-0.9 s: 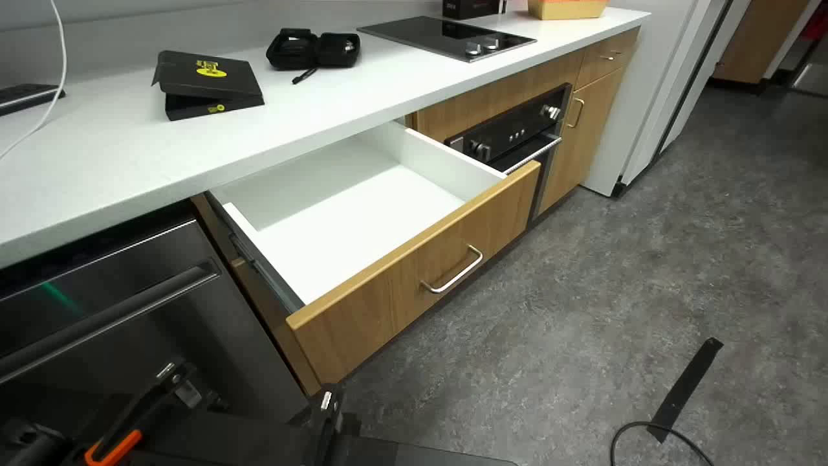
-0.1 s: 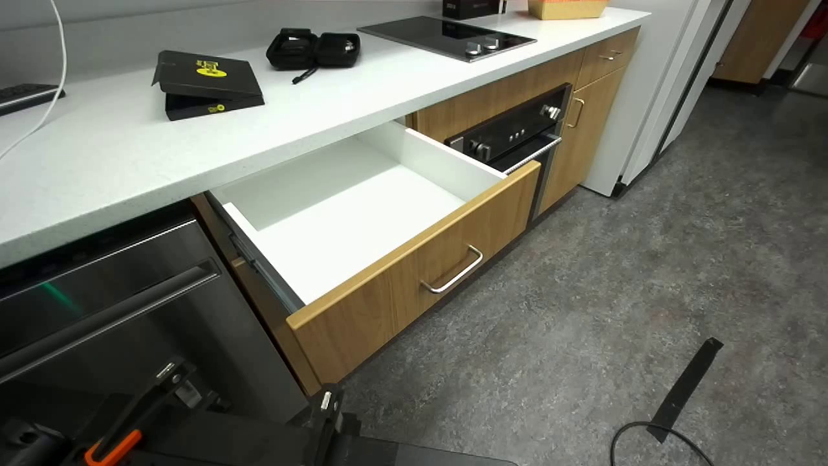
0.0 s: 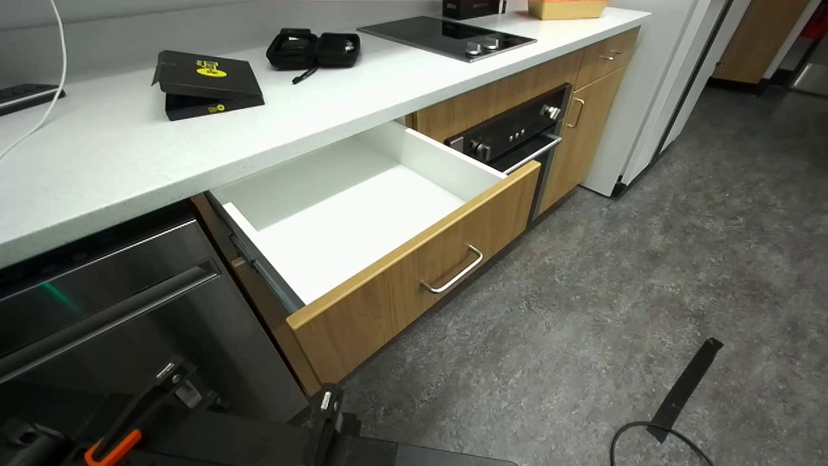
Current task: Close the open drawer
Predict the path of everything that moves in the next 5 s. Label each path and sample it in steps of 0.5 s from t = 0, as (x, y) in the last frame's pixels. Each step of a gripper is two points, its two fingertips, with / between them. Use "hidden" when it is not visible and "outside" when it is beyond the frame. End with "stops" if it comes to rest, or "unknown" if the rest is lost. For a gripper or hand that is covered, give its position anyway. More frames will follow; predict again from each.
wooden drawer with white interior: (380, 236) (380, 236) (380, 236) (380, 236) (380, 236) (380, 236) (368, 228) (340, 212) (319, 201) (313, 198) (304, 193)
gripper: outside (574, 158)/(484, 140) (577, 157)/(489, 140) (584, 212)/(510, 192) (600, 263)/(536, 239) (583, 283)/(531, 258) (545, 274)/(498, 251) (493, 241)/(450, 222) (446, 224)/(405, 209) (448, 225)/(407, 209) (437, 231)/(400, 215)

